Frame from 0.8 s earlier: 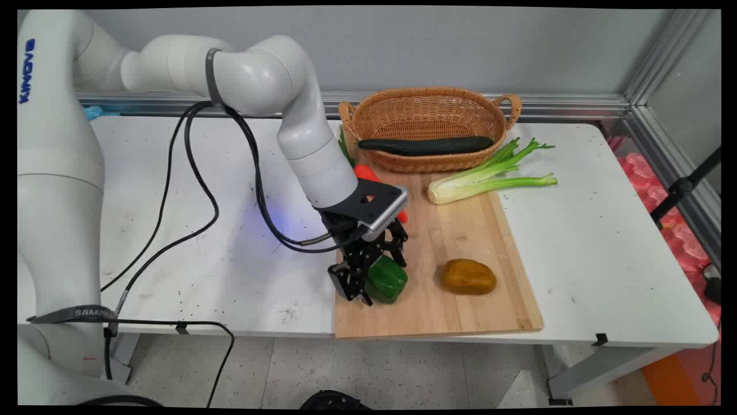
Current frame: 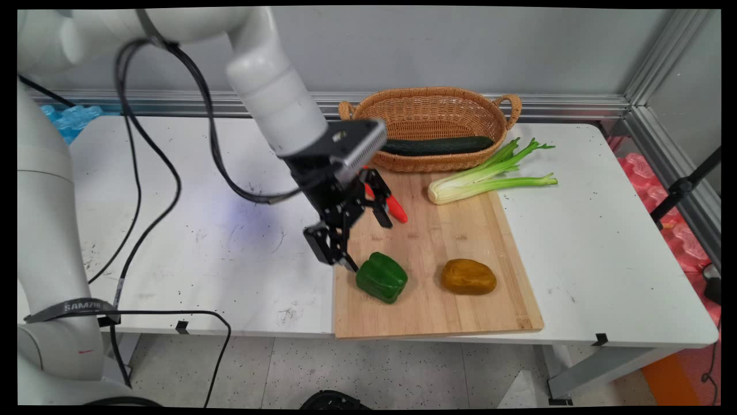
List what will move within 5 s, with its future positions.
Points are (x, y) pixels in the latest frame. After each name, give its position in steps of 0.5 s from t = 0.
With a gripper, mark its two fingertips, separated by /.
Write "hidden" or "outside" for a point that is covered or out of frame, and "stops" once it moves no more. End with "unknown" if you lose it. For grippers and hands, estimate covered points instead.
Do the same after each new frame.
dark green cucumber: (426, 146) (426, 146) (426, 146) (426, 146) (426, 146) (426, 146) (426, 146) (426, 146) (426, 146) (427, 134) (428, 116)
black robot gripper: (355, 270)/(388, 226) (340, 224)/(363, 182) (334, 178)/(346, 142) (343, 140)/(344, 112) (366, 118)/(360, 97) (400, 116)/(392, 97) (425, 126)/(416, 107) (434, 144)/(425, 122) (435, 150)/(430, 136) (437, 139)/(432, 128) (439, 123)/(435, 111)

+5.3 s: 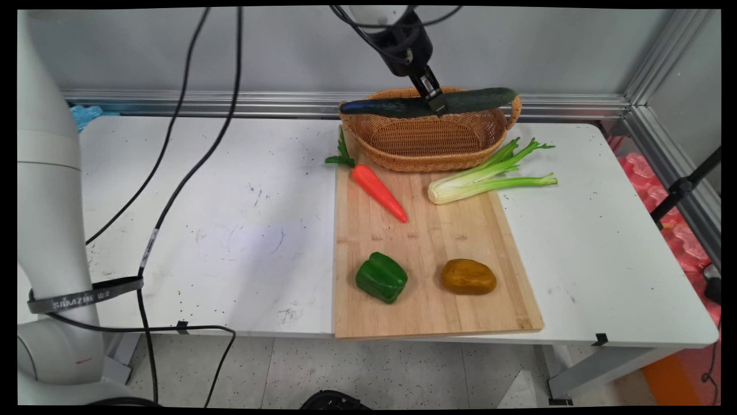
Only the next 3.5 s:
dark green cucumber: (428, 105) (423, 123) (420, 141) (422, 165) (425, 189) (427, 210) (426, 220) (425, 227)
black robot gripper: (441, 112)/(436, 100) (437, 131)/(432, 118) (434, 151)/(427, 137) (436, 174)/(429, 160) (438, 197)/(431, 184) (440, 218)/(432, 204) (439, 233)/(429, 213) (439, 242)/(427, 218)

